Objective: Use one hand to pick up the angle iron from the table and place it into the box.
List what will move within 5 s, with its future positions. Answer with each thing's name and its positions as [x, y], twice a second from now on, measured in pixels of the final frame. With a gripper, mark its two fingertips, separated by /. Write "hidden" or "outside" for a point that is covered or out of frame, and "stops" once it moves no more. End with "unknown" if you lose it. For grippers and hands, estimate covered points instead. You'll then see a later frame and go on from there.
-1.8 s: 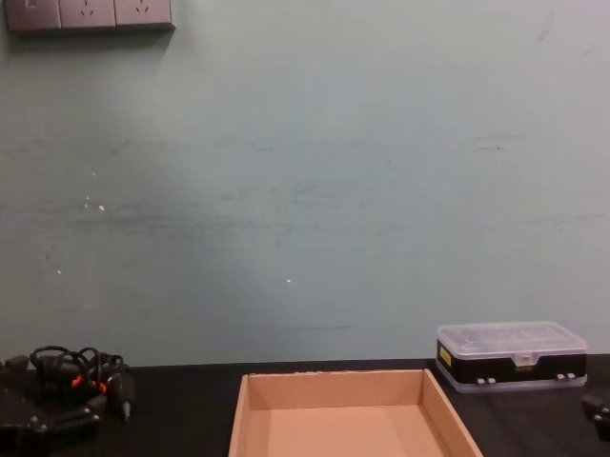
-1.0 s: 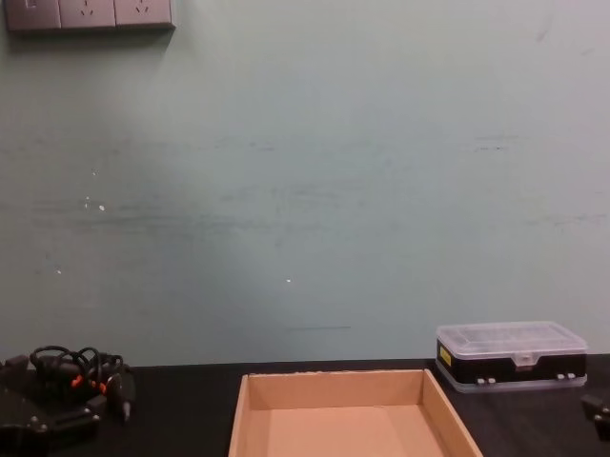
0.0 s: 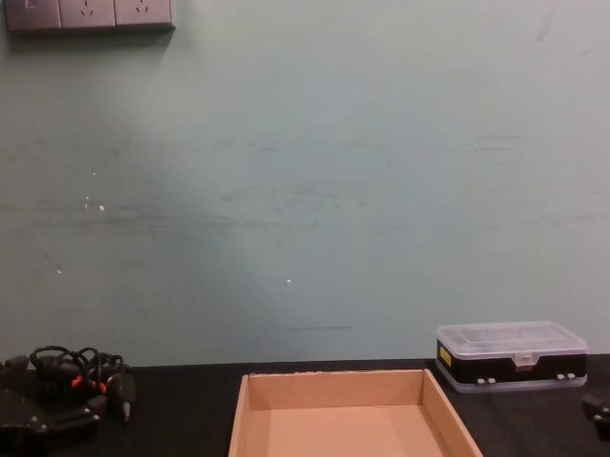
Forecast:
robot's right gripper: [590, 408]/outside [590, 408]/outside [589, 387]/outside [605, 376]/outside outside outside outside outside outside outside outside

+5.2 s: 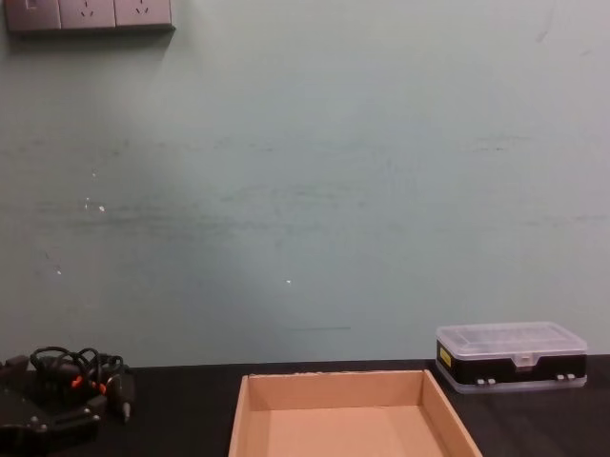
silver angle iron: hidden hidden hidden hidden [506, 408] [457, 408] [423, 401] [409, 391] [406, 395] [412, 409] [411, 427]
robot's right gripper: outside outside outside outside [477, 398]/[502, 373] [403, 410]/[428, 387] [381, 393]/[406, 373] [370, 383]/[394, 364] [369, 390]/[393, 372] [375, 405]/[398, 385] [359, 397]/[404, 363]

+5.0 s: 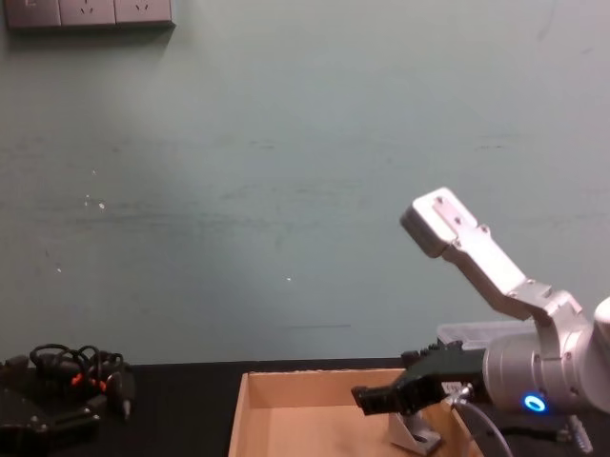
robot's right gripper: [359, 397]/[404, 363] [365, 339]/[420, 303] [432, 372]/[487, 326] outside/[539, 415] outside outside outside outside outside outside outside

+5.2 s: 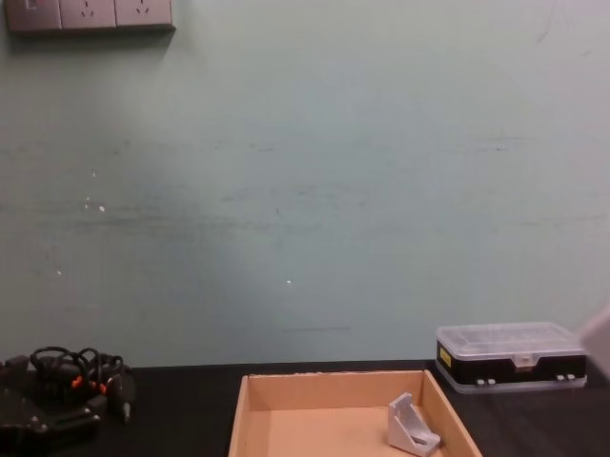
silver angle iron: hidden [475, 409] [419, 369] [376, 404] [373, 422] [377, 432] hidden hidden [391, 454] stops
robot's right gripper: outside [453, 417]/[484, 395] [399, 373]/[429, 354] [354, 410]/[383, 392] [351, 430]/[379, 410] [354, 440]/[383, 419] [364, 441]/[393, 421] [347, 443]/[402, 407] [356, 403]/[419, 364] [401, 408]/[456, 355] outside/[467, 425]

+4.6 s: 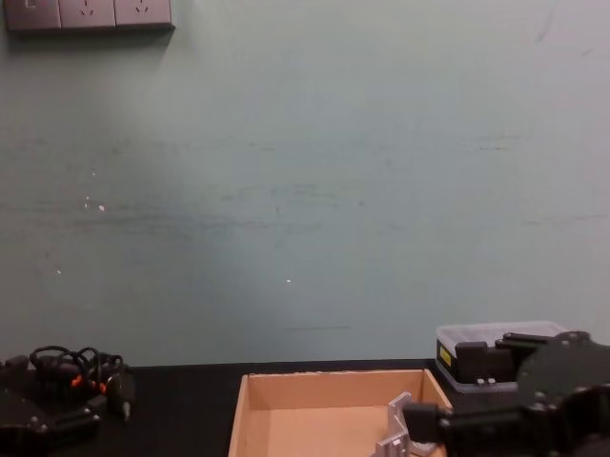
robot's right gripper: [411, 422]/[460, 360] outside/[466, 452] outside outside outside outside outside outside outside outside [322, 440]/[341, 403]

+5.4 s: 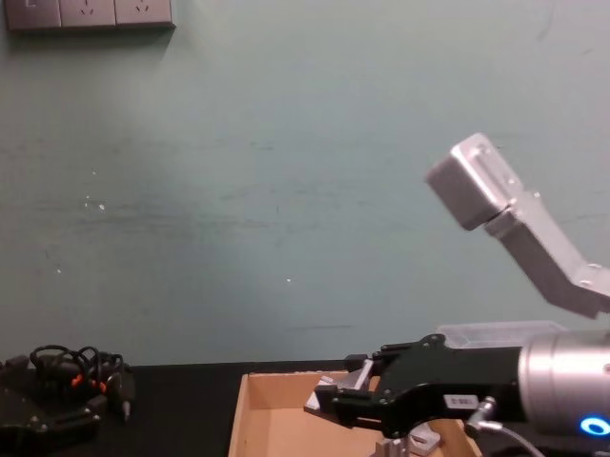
silver angle iron: [341, 396] [324, 388] [312, 392] [308, 408] [313, 430] [315, 446] stops
robot's right gripper: [324, 398]/[349, 371] [306, 389]/[332, 365] [289, 390]/[317, 367] [288, 415]/[315, 392] [293, 426]/[320, 402] [276, 439]/[330, 393] [278, 401]/[338, 355] [349, 323]/[414, 282] [458, 317]/[527, 282] [516, 375]/[587, 343] [512, 372]/[583, 340]

